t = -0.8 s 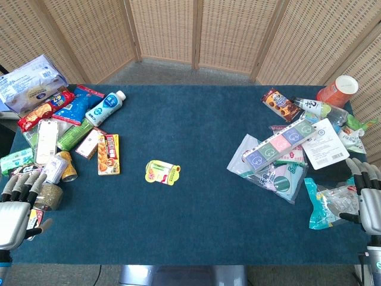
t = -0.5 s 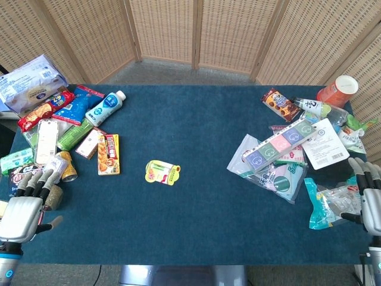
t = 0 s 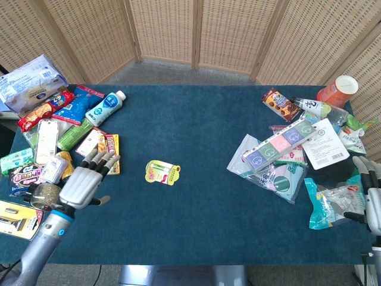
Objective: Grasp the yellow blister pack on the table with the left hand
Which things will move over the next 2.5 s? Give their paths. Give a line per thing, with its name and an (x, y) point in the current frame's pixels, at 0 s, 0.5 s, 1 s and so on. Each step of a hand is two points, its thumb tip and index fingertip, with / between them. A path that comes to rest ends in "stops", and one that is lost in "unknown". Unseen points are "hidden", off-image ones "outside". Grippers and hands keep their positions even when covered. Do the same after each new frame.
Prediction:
yellow blister pack: (163, 172) (163, 172) (163, 172) (163, 172) (160, 173) (158, 163)
left robot hand: (109, 198)/(118, 157) (139, 189)/(154, 154) (151, 188)/(167, 154) (158, 186)/(174, 154) (158, 185)/(170, 164) (156, 177)/(168, 155)
right robot hand: (332, 204)/(354, 157) (335, 203)/(359, 156) (335, 202)/(360, 156) (337, 202)/(363, 156) (339, 202)/(365, 155) (340, 201)/(366, 155)

